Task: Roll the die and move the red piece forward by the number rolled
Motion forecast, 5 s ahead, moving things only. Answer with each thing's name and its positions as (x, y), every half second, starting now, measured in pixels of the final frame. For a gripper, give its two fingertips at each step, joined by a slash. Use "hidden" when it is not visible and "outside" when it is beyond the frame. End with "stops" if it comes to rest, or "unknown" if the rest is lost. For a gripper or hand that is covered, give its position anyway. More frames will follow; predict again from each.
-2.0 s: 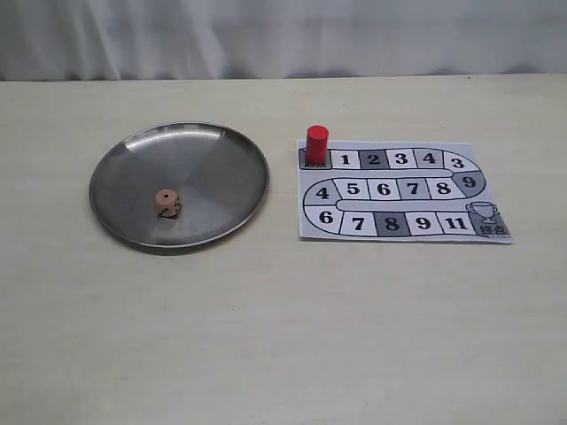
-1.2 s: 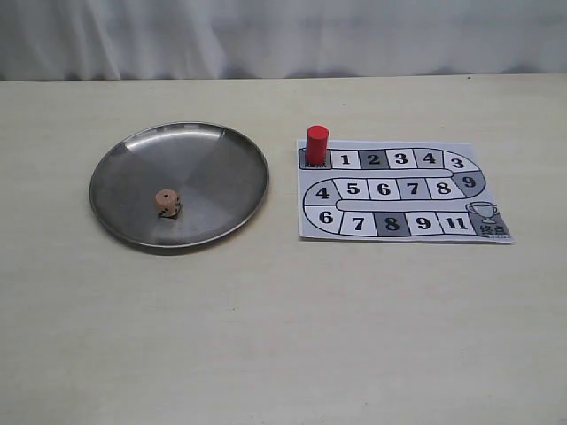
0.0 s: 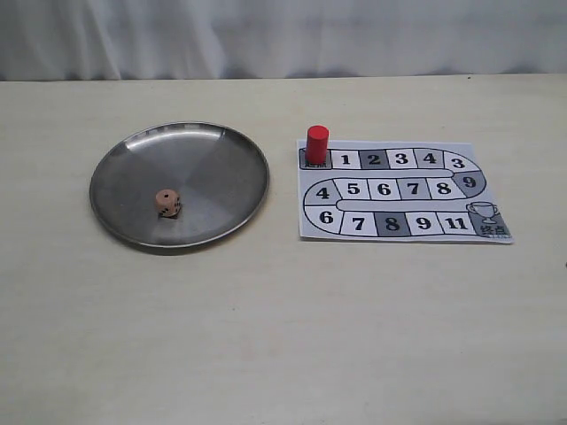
wooden die: (167, 203) (167, 203) (167, 203) (167, 203) hidden (274, 70) (382, 146) (377, 174) (412, 178) (421, 176) (421, 176)
robot's right gripper: outside (344, 185)/(360, 181) (177, 199)/(221, 180) (145, 211)/(183, 189) (152, 210)/(177, 193) (256, 77)/(285, 67) (366, 150)/(393, 146) (355, 166)/(393, 162) (362, 151)/(404, 143) (453, 93)/(456, 92) (452, 166)/(456, 166)

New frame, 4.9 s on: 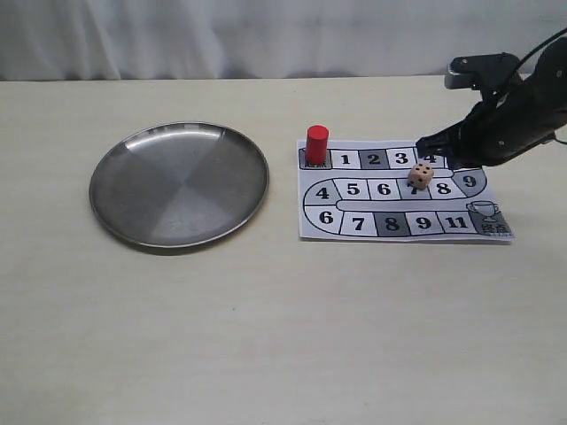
red cylindrical game piece: (316, 145) (316, 145) (316, 145) (316, 145) (316, 145) (316, 145) (316, 145) (317, 147) (321, 139) (347, 127) (356, 138)
robot's right gripper: (453, 162)/(456, 162) (445, 194)/(448, 194) (425, 195)/(428, 194) (423, 191)/(426, 190) (416, 164)/(419, 163) (316, 134)/(367, 123) (298, 134)/(347, 123) (305, 140)/(326, 134) (307, 135)/(329, 128) (332, 147)/(353, 141) (335, 141)/(357, 134)

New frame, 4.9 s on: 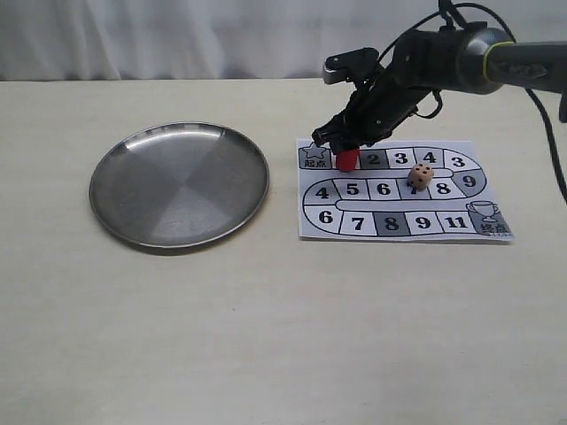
red cylindrical game piece: (348, 153) (389, 78) (390, 79) (392, 80) (393, 81) (400, 135) (419, 126) (440, 100) (437, 121) (430, 147) (430, 145)
robot's right gripper: (334, 149)/(355, 142) (373, 70)/(399, 65) (365, 147)/(387, 144) (362, 144)/(385, 140) (378, 75)/(403, 69) (386, 148)/(409, 142) (386, 148)/(409, 142) (420, 83)/(447, 77) (425, 147)/(450, 144) (416, 144)/(440, 141) (411, 140)/(454, 136)

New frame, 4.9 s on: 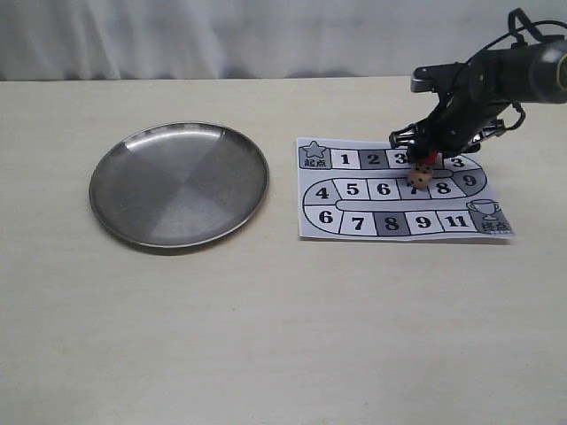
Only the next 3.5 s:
robot's right gripper: (411, 156)/(446, 153) outside outside outside outside outside stops

